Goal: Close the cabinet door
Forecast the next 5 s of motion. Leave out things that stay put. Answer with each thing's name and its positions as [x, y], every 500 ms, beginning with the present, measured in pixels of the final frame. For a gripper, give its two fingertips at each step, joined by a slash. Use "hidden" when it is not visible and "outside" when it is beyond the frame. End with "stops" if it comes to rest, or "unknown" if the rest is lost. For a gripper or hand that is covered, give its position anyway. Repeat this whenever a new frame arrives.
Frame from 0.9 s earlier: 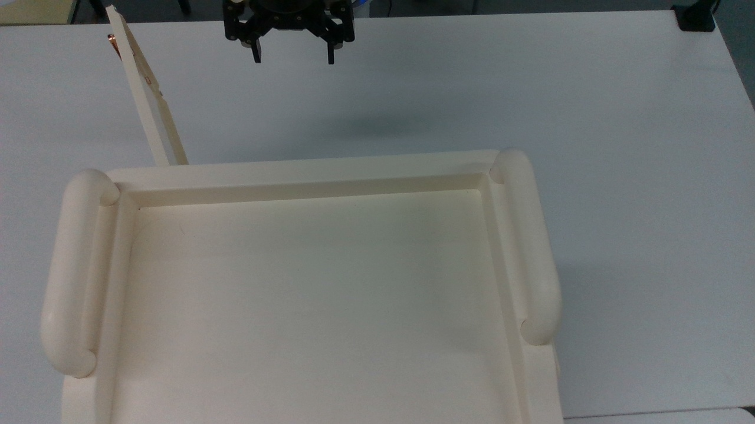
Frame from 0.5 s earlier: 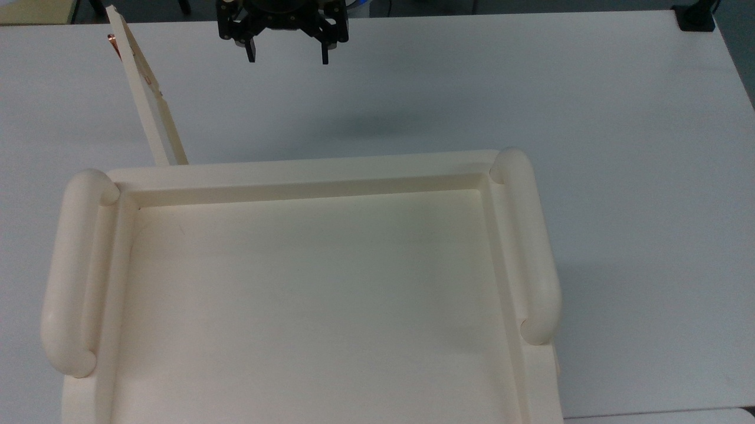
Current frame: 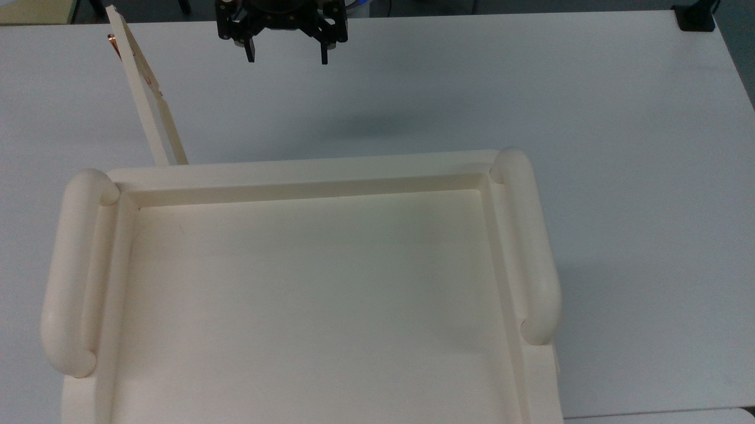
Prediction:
cream cabinet door: [151, 104] [151, 104] [151, 104] [151, 104] [151, 104] [151, 104] [154, 104] [170, 104] hidden hidden hidden
gripper: [256, 60]/[324, 62] [275, 66]/[307, 67] [290, 68]/[291, 68] [255, 44]/[256, 44] [159, 0]/[160, 0] outside [72, 24]/[73, 24] [165, 57]/[166, 57] [256, 84]/[257, 84] [270, 117]/[271, 117] [307, 148]/[308, 148]

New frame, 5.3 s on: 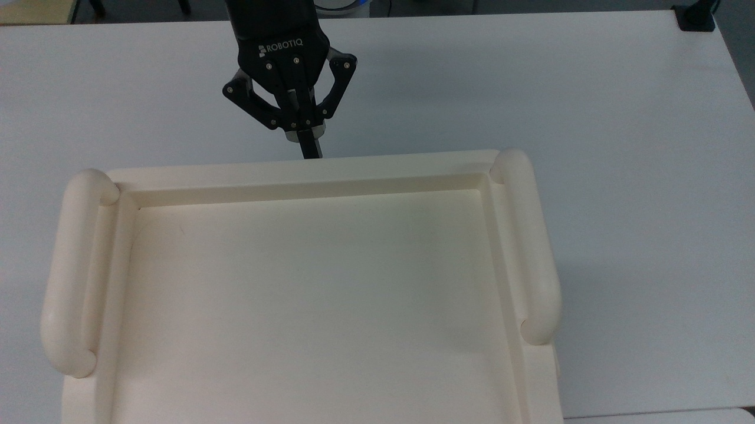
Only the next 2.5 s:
gripper: [314, 166]/[315, 166] [311, 185]/[312, 185] [305, 192]/[306, 192] [304, 154]/[304, 154] [286, 87]/[289, 87] [262, 58]/[309, 58]

